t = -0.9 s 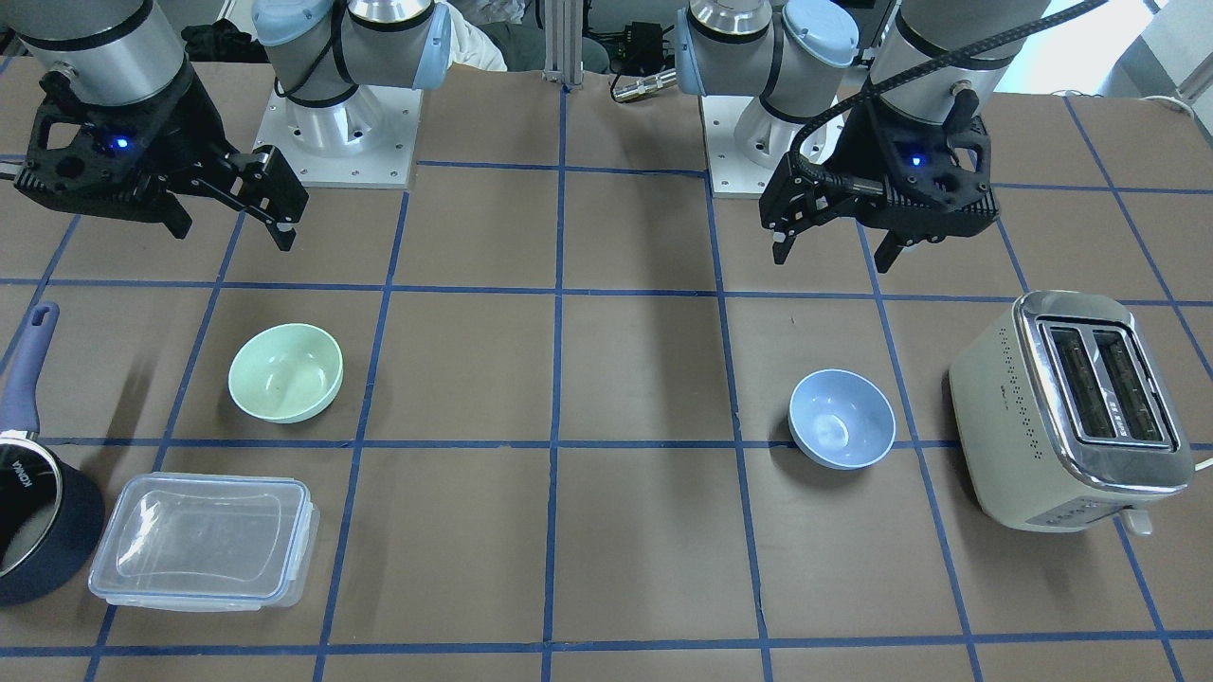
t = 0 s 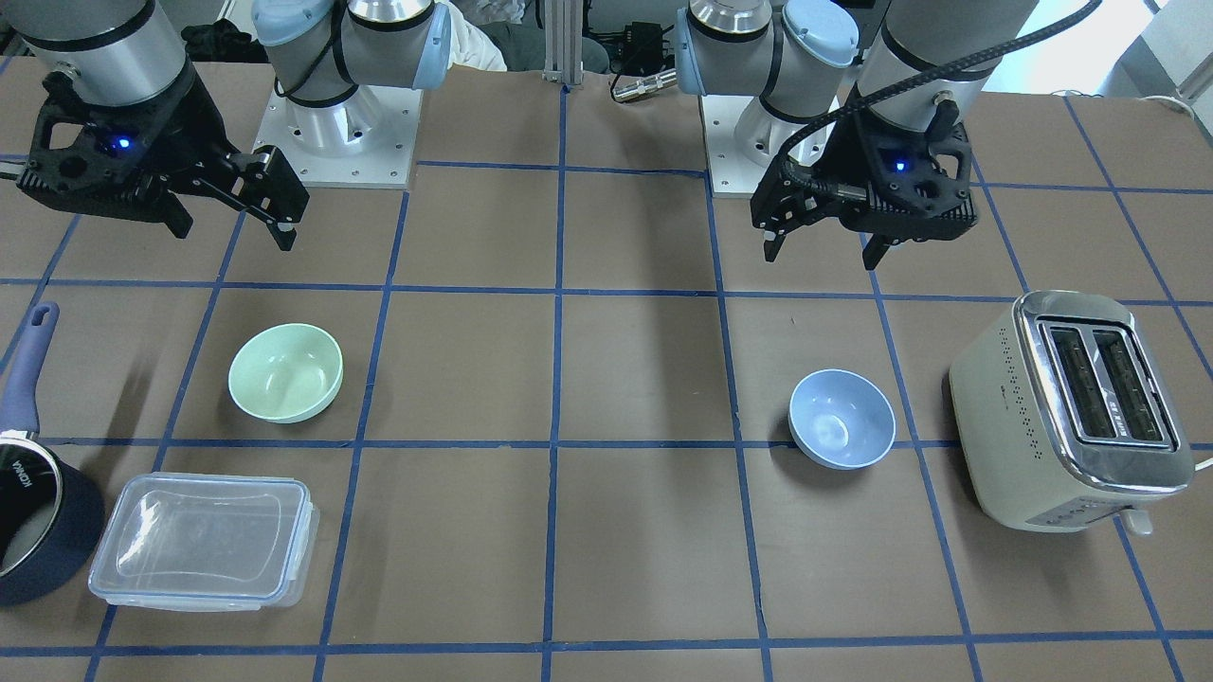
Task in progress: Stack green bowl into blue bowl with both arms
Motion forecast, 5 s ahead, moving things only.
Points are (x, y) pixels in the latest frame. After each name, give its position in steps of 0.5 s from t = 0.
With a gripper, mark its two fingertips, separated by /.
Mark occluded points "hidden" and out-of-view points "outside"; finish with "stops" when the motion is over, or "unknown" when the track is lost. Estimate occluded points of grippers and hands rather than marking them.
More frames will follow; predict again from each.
blue bowl: (841, 419) (841, 419) (842, 418) (843, 416) (843, 415) (788, 418) (692, 413) (583, 404) (572, 419) stops
robot's left gripper: (862, 266)/(772, 259) (848, 326)/(768, 321) (852, 387)/(784, 387) (832, 418)/(772, 419) (796, 409)/(778, 409) (775, 417)/(770, 416) (613, 414)/(609, 415) (524, 408)/(520, 408) (526, 414)/(518, 415) (592, 416)/(532, 421) (835, 365)/(738, 361)
robot's right gripper: (287, 243)/(191, 231) (288, 243)/(193, 231) (289, 242)/(193, 231) (290, 242)/(194, 231) (289, 242)/(193, 230) (289, 243)/(194, 231) (288, 243)/(193, 231) (277, 239)/(180, 225) (293, 224)/(201, 211) (283, 291)/(197, 291) (254, 329)/(181, 328)

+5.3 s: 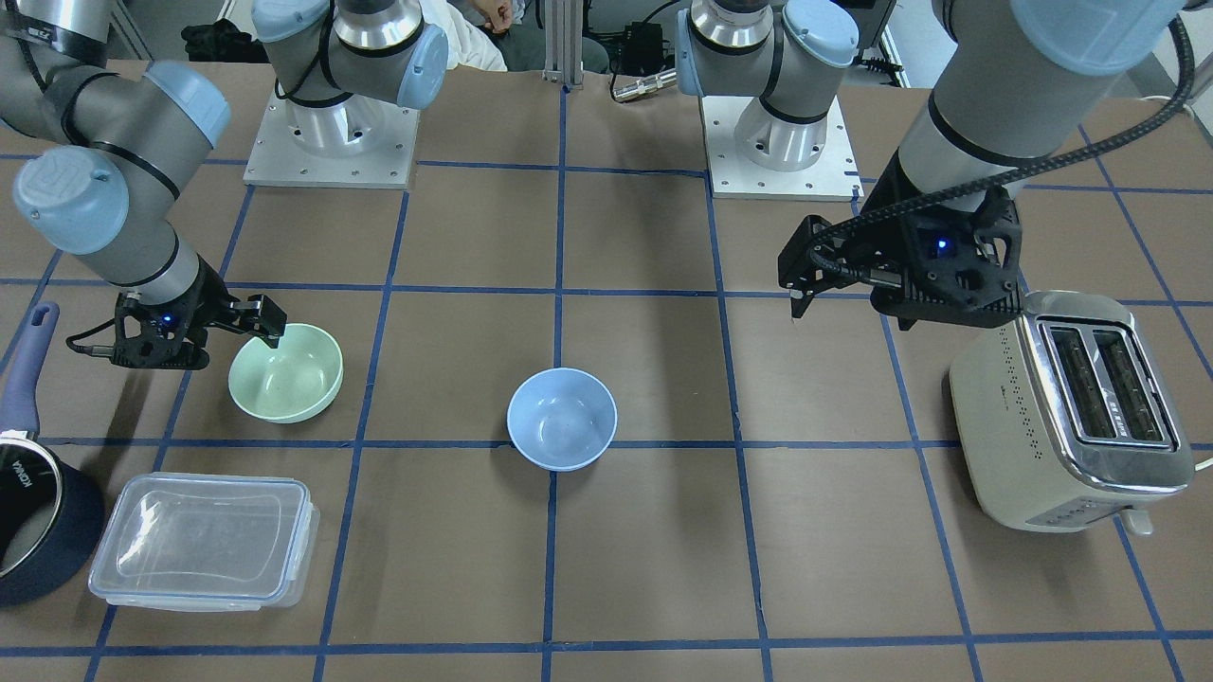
green bowl: (284, 373) (285, 373) (286, 372) (291, 371) (362, 366) (464, 381) (556, 397) (558, 403) stops
robot's left gripper: (894, 327)/(797, 316) (892, 316)/(800, 308) (904, 297)/(811, 292) stops
robot's right gripper: (271, 341)/(204, 340) (268, 363)/(218, 361) (248, 364)/(243, 364) (236, 366)/(232, 366) (297, 361)/(294, 361) (456, 377)/(453, 377) (498, 388)/(495, 387) (504, 391)/(500, 391) (518, 398)/(466, 395) (457, 352)/(368, 345) (366, 260)/(265, 259)

